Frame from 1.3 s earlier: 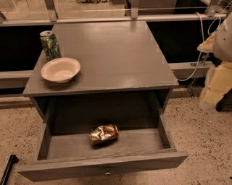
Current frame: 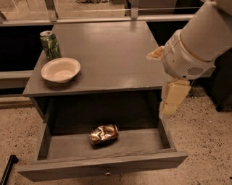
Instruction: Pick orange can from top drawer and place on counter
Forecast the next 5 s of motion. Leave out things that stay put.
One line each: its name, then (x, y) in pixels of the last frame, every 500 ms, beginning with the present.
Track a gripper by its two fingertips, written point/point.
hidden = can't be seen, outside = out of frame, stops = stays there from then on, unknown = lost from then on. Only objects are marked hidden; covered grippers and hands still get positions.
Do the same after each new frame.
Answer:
dented orange can: (104, 134) (104, 134) (104, 134) (104, 134) (104, 134) (104, 134) (104, 134) (105, 138) (103, 131) (108, 120) (113, 106)
robot gripper: (163, 118)/(147, 57) (152, 125)/(131, 70) (141, 132)/(115, 83) (132, 137)/(107, 96) (123, 142)/(99, 108) (116, 148)/(94, 119) (113, 152)/(92, 127) (109, 151)/(95, 133) (104, 142)/(94, 127) (110, 133)/(99, 116) (114, 120)/(104, 101)

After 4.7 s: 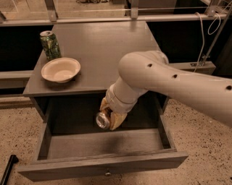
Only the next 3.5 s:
dented orange can: (110, 116) (115, 101) (119, 86) (118, 78) (115, 75) (116, 71) (116, 68) (116, 67)
robot gripper: (112, 130)/(101, 112) (115, 115)/(105, 96) (119, 100)/(109, 79) (116, 91)/(109, 73) (114, 88)/(108, 70) (114, 84)/(109, 67) (117, 83)/(112, 59) (119, 85)/(114, 54)

